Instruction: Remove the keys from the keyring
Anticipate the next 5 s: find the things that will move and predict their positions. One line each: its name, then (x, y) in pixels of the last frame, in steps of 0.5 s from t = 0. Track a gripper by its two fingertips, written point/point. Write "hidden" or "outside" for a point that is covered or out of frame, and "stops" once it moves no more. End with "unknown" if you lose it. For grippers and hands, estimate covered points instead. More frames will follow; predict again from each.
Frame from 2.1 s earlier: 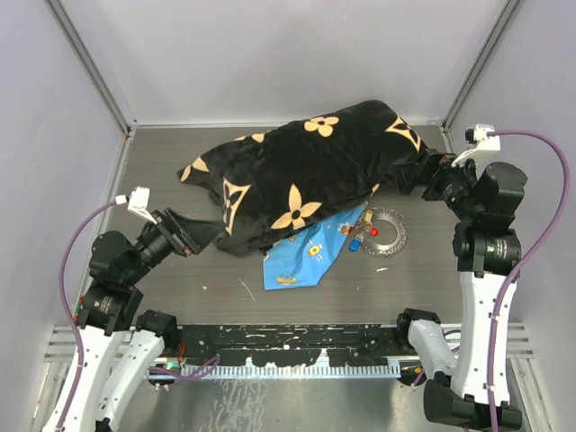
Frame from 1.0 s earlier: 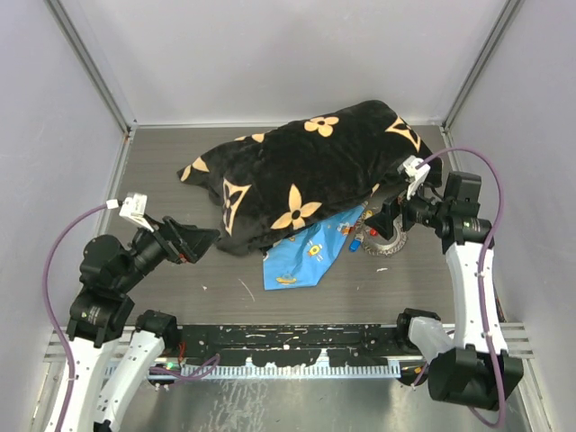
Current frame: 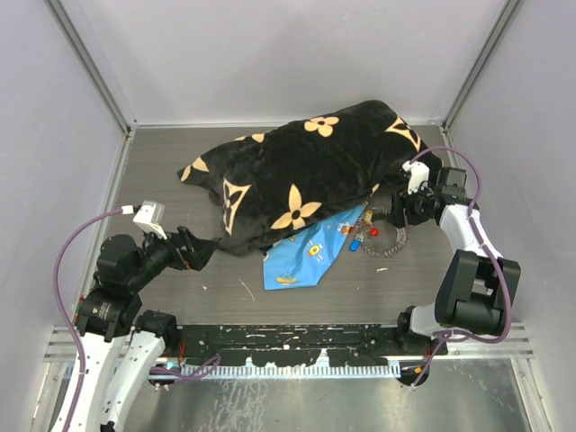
robot's right gripper: (390, 220)/(406, 214) (380, 217)/(389, 214) (374, 214)/(382, 211) (376, 211)/(380, 210) (374, 212)/(378, 210) (372, 211)/(377, 210) (373, 211)/(375, 210) (369, 213)/(371, 212) (370, 213)/(373, 211) (371, 210)/(373, 209) (375, 210)/(376, 210)

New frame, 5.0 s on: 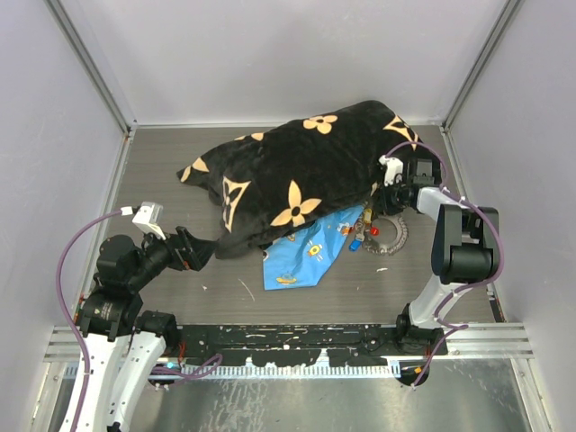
large metal keyring with keys: (383, 232) (381, 235) (379, 238) (367, 229) (340, 234) (333, 237) (326, 240) (323, 241) (323, 241) stops
robot's left gripper: (192, 238)/(217, 241) (192, 238)/(217, 241) (194, 238)/(218, 242) (214, 237)/(229, 242) (216, 229)/(223, 235) (262, 250)/(272, 259) (296, 256)/(313, 275) (302, 238)/(324, 254) (312, 237)/(329, 246) (315, 237)/(329, 243) (321, 239)/(326, 241)
robot's right gripper: (375, 210)/(376, 210) (374, 211)/(374, 210) (372, 213)/(372, 213) (367, 212)/(367, 212) (345, 219)/(345, 218) (338, 223)/(338, 223) (333, 228)/(333, 228) (331, 230)/(331, 230) stops

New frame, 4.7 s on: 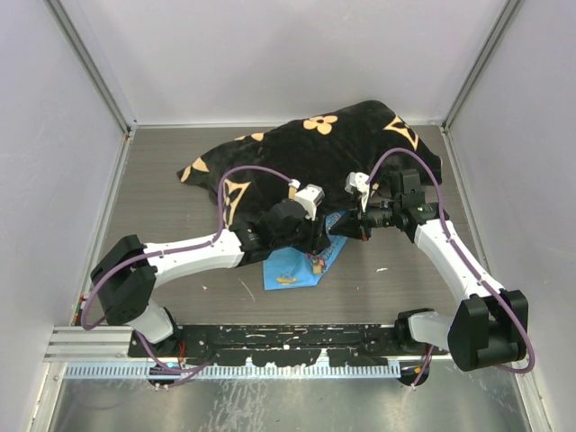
large metal keyring with keys: (321, 242) (318, 247) (315, 251) (310, 251) (304, 250) (306, 246) (307, 242) (310, 241) stops
robot's left gripper: (318, 237)/(329, 242) (321, 239)/(327, 241) (314, 245)/(319, 246) (300, 246)/(305, 245) (296, 239)/(299, 236) (298, 233)/(300, 229) (299, 228)/(300, 222) (298, 226)/(298, 220) (302, 225)/(303, 220) stops
robot's right gripper: (330, 231)/(330, 231) (330, 231)/(330, 231) (328, 235)/(329, 229) (327, 243)/(329, 224) (326, 275)/(323, 244) (321, 270)/(319, 239) (320, 265)/(320, 234) (317, 261)/(319, 229) (317, 252)/(322, 222) (317, 246)/(321, 225) (316, 244)/(318, 231)

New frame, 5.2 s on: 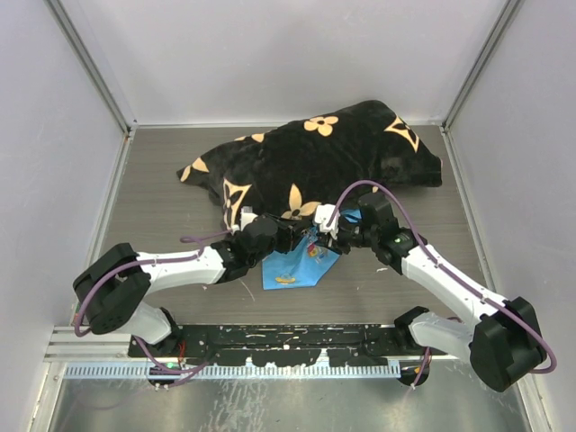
robot's left gripper: (305, 227)/(306, 222) (305, 229)/(307, 219) (293, 233)/(298, 218) (290, 244)/(303, 242) (275, 248)/(289, 252) (277, 245)/(288, 244) (284, 242)/(291, 243) (297, 233)/(301, 237) (303, 238)/(305, 240) (304, 239)/(305, 240) (297, 242)/(298, 242)
robot's right gripper: (316, 242)/(317, 235) (317, 238)/(317, 236) (322, 235)/(322, 233) (327, 230)/(328, 228) (331, 227)/(331, 226) (329, 229)/(329, 228) (328, 229)/(328, 228) (328, 231)/(328, 229) (328, 231)/(328, 230) (329, 230)/(329, 229) (331, 230)/(333, 218)

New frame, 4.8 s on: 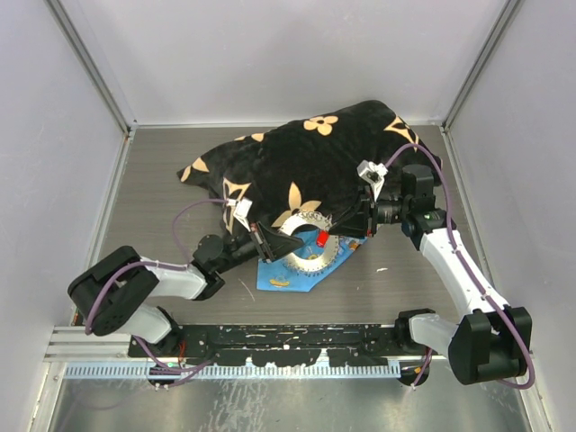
large metal keyring with keys: (310, 243) (290, 239) (271, 235) (269, 234) (273, 236) stops
robot's left gripper: (302, 239)/(302, 240) (278, 230)/(280, 231) (268, 219)/(271, 223) (268, 216)/(270, 220) (276, 222)/(277, 227) stops
robot's right gripper: (329, 230)/(329, 226) (340, 225)/(346, 207) (334, 232)/(340, 214) (319, 247)/(321, 224) (310, 256)/(310, 230) (300, 261)/(300, 240) (297, 262)/(297, 245) (297, 253)/(298, 244) (297, 250)/(298, 242) stops

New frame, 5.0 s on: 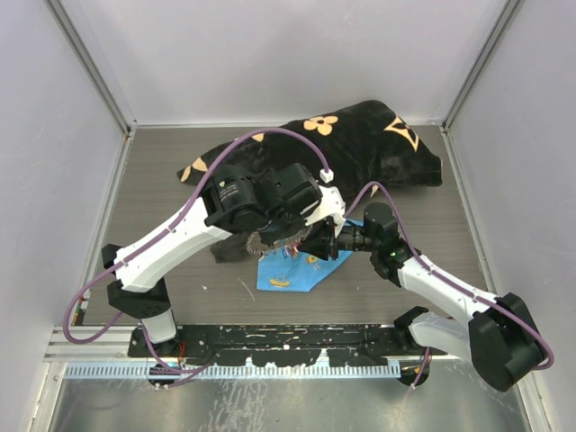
large metal keyring with keys: (277, 237) (279, 237) (280, 240) (276, 241) (279, 241) (274, 240) (269, 241) (267, 252) (292, 255) (304, 256) (321, 250)
robot's left gripper: (277, 226)/(279, 230) (278, 227)/(279, 231) (278, 229)/(280, 233) (272, 229)/(274, 233) (275, 230)/(277, 234) (269, 229)/(271, 233) (265, 229)/(267, 233) (260, 242)/(263, 245) (272, 249)/(283, 257) (265, 254)/(281, 270) (267, 255)/(278, 275)
robot's right gripper: (297, 247)/(298, 241) (295, 247)/(296, 241) (295, 245)/(295, 243) (294, 252)/(294, 248) (294, 253)/(293, 250) (294, 253)/(294, 251) (295, 254)/(295, 253) (300, 246)/(300, 245) (319, 237)/(319, 235) (336, 220)/(336, 218) (344, 226)/(344, 225)

